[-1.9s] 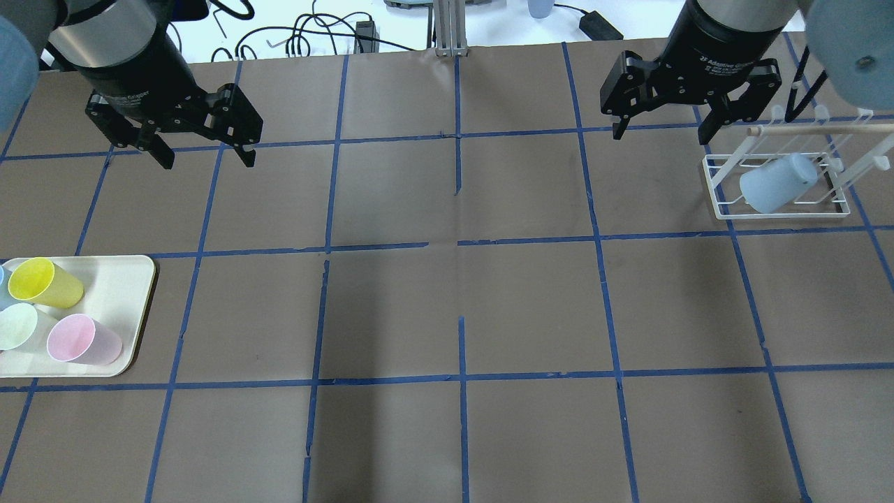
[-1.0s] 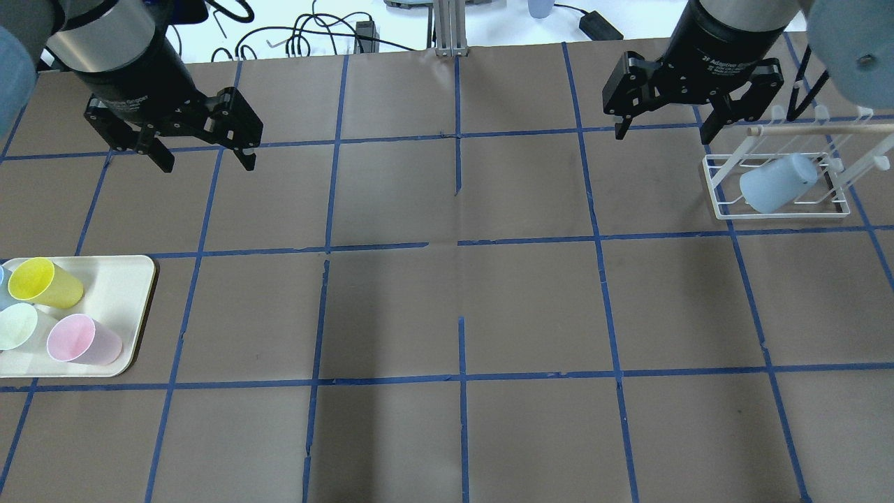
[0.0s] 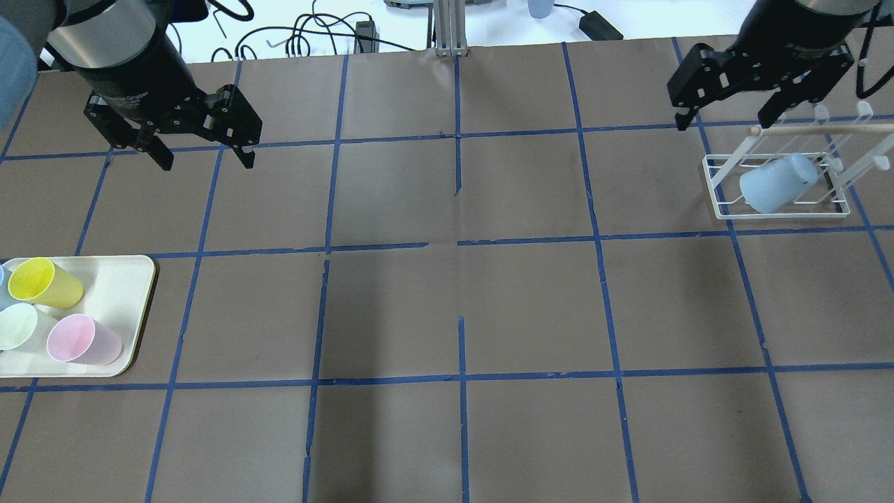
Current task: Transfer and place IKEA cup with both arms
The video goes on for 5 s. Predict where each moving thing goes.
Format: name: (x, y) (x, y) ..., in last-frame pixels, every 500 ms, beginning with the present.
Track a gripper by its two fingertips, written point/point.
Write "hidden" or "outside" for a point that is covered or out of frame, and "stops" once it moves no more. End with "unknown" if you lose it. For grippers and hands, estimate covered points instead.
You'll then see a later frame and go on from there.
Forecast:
robot's right gripper: (683, 125)/(759, 123) (810, 129)/(877, 115) (850, 133)/(891, 99) (844, 158)/(859, 108) (831, 177)/(836, 123) (812, 194)/(818, 142) (800, 203)/(805, 155) (797, 202)/(801, 154) (791, 203)/(796, 156) (788, 205)/(793, 159) (787, 198)/(791, 164)

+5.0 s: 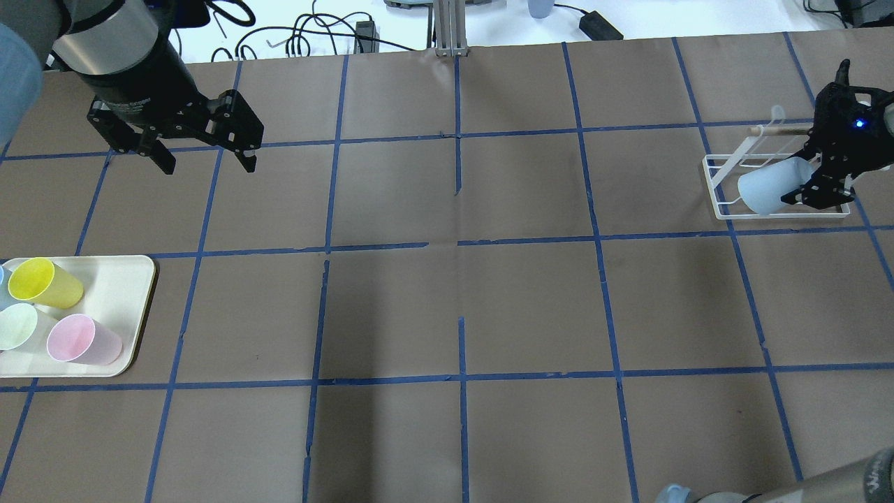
light blue cup: (775, 186) (787, 173) (780, 154) (771, 134) (707, 115) (579, 99) (500, 93) (464, 99) (453, 105) (449, 108) (445, 112)
robot's left gripper: (176, 168)/(250, 166) (176, 168)/(250, 166) (176, 167)/(250, 164) (179, 166)/(252, 163) (214, 177)/(278, 162) (286, 174)/(324, 131) (351, 176)/(363, 120) (388, 172)/(385, 114) (431, 172)/(425, 114) (440, 170)/(434, 119) (441, 158)/(431, 108)
robot's right gripper: (786, 199)/(790, 165) (797, 189)/(802, 154) (828, 168)/(833, 130) (827, 149)/(831, 109) (720, 130)/(722, 91) (588, 117)/(588, 77) (506, 111)/(506, 68) (475, 122)/(475, 77) (459, 134)/(459, 88) stops

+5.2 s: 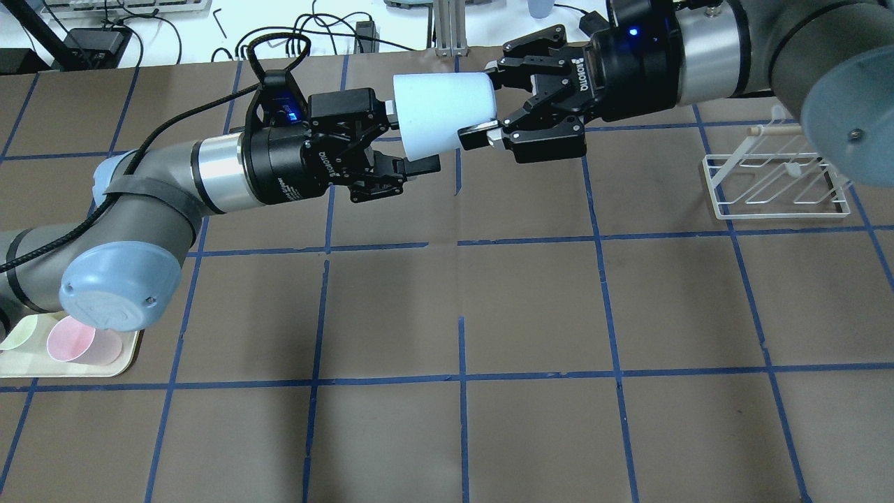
light blue cup: (443, 113) (441, 122) (440, 117) (439, 122) (437, 151) (363, 182) (249, 220) (143, 244) (118, 257) (107, 267) (101, 268)
robot's left gripper: (442, 158)/(433, 113) (448, 148)/(444, 127) (447, 137)/(447, 135) (446, 140)/(445, 138) (427, 171)/(427, 170) (346, 201)/(347, 200) (233, 235)/(235, 234) (126, 242)/(128, 242) (91, 253)/(92, 253) (91, 264)/(93, 264) (94, 264)/(104, 268)
robot's right gripper: (458, 136)/(458, 90) (456, 144)/(456, 99) (461, 147)/(461, 90) (465, 132)/(469, 74) (477, 142)/(481, 87) (528, 189)/(531, 137) (595, 200)/(611, 158) (656, 209)/(697, 170) (681, 190)/(749, 163) (668, 161)/(747, 159) (624, 149)/(701, 153)

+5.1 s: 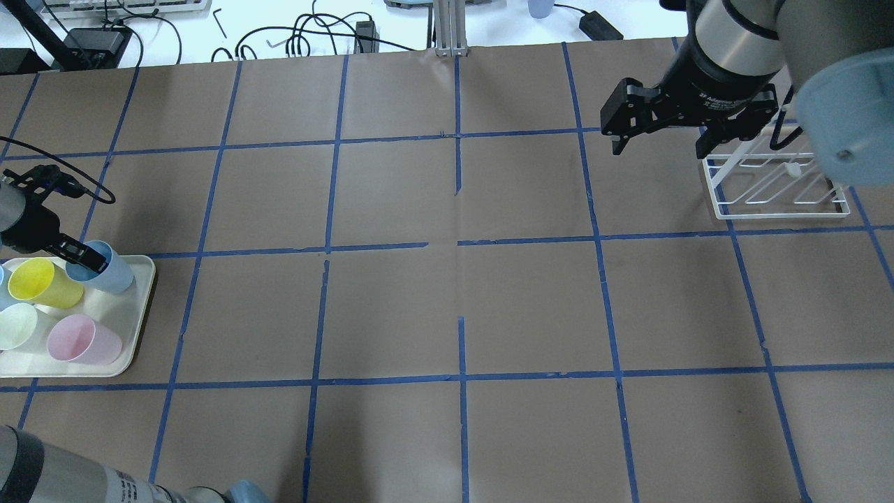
robot's left gripper: (92, 264)/(105, 269) (87, 263)/(107, 271) (89, 265)/(110, 273) (84, 266)/(114, 276) (78, 263)/(108, 274) (56, 269)/(88, 279) (50, 266)/(83, 275) (62, 203)/(105, 212) (150, 159)/(207, 166) (200, 165)/(269, 167) (196, 174)/(266, 174)
robot's right gripper: (620, 148)/(697, 152) (613, 124)/(689, 128) (611, 115)/(687, 120) (610, 116)/(686, 121) (607, 123)/(683, 128) stops

